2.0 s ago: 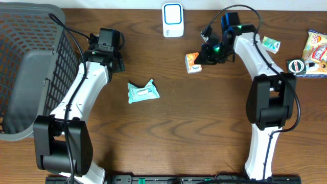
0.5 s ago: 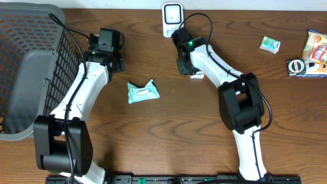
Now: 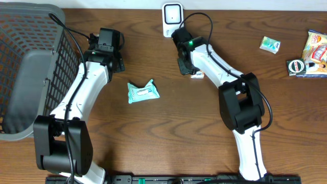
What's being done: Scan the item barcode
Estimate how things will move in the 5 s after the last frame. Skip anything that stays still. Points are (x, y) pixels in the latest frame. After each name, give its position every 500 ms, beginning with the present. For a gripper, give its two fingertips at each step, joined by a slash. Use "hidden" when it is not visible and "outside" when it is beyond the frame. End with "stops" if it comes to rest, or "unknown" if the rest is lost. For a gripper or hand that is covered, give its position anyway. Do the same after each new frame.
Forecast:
small orange packet: (197, 70) (178, 67) (167, 69) stops
robot's right gripper: (193, 68)/(193, 68) (177, 62)/(177, 62) (180, 69)/(180, 69) (174, 72)/(180, 71) (161, 67)/(170, 62) (162, 67)/(172, 61) (159, 68)/(168, 63) (162, 67)/(170, 62) (159, 66)/(166, 62) (158, 69)/(165, 65) (162, 68)/(163, 67)

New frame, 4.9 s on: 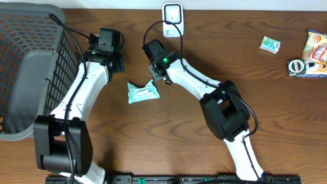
small orange packet: (167, 70) (167, 72) (168, 71) (177, 76) (183, 79) (183, 79) (182, 79) (181, 80) (177, 77) (178, 68) (189, 60)
robot's right gripper: (158, 70)/(166, 66) (163, 70)/(163, 70) (168, 62)/(168, 62) (176, 74)/(176, 74) (197, 75)/(198, 76) (192, 70)/(197, 72) (186, 70)/(189, 71) (181, 73)/(186, 74) (177, 74)/(177, 74) (182, 56)/(182, 56) (194, 49)/(194, 49)

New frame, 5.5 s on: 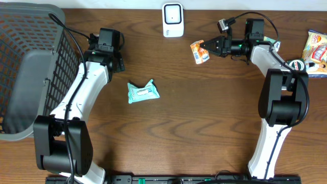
small orange packet: (200, 52) (197, 53) (195, 51) (194, 47) (192, 43) (186, 28) (180, 13) (177, 9) (206, 19) (258, 39) (276, 49)
robot's right gripper: (201, 45)/(201, 45) (200, 46)/(200, 46) (197, 46)/(197, 46) (190, 58)/(190, 58) (193, 33)/(193, 33) (181, 0)/(181, 0) outside (180, 6)/(180, 6) (208, 10)/(208, 10) (276, 37)/(279, 39) (269, 44)/(288, 54)

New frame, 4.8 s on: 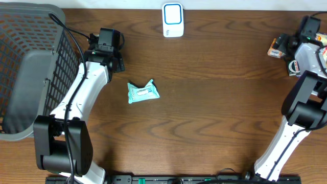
small orange packet: (276, 49) hidden hidden (262, 41) stops
robot's right gripper: (281, 43)/(302, 54) (246, 41)/(264, 50) (244, 22)/(266, 29) (185, 37)/(201, 36) (147, 69)/(160, 65) (136, 87)/(149, 80) (146, 89)/(157, 84) (165, 82)/(175, 79) (139, 78)/(149, 72) (135, 88)/(144, 79) (144, 90)/(144, 90)

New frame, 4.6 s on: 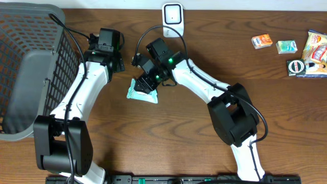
teal wipes pack: (143, 92) (144, 92) (164, 83) (164, 83) (164, 83) (164, 83) (175, 80) (194, 74) (212, 69) (202, 77) (180, 83)
robot's right gripper: (135, 89)/(144, 80) (145, 89)/(145, 89) (183, 65)/(183, 65) (167, 66)/(185, 59) (161, 77)/(175, 72) (157, 84)/(169, 79) (165, 84)/(165, 84) (203, 66)/(203, 66) (216, 74)/(216, 74) (203, 87)/(209, 81) (179, 84)/(181, 82)

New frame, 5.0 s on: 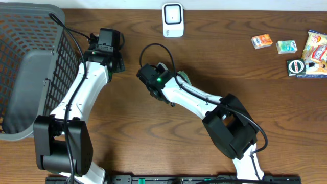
teal wipes pack: (180, 83) (177, 85) (182, 87) (183, 88) (181, 88) (181, 87) (184, 88) (185, 86) (185, 86) (185, 86) (184, 83)
robot's right gripper: (179, 84)/(181, 82) (182, 81)/(183, 81) (184, 79)/(184, 79) (176, 87)/(176, 87) (181, 73)/(181, 73) (185, 93)/(185, 93) (195, 78)/(195, 78) (190, 69)/(200, 66) (178, 82)/(197, 80) (188, 81)/(206, 83) (185, 80)/(190, 81)

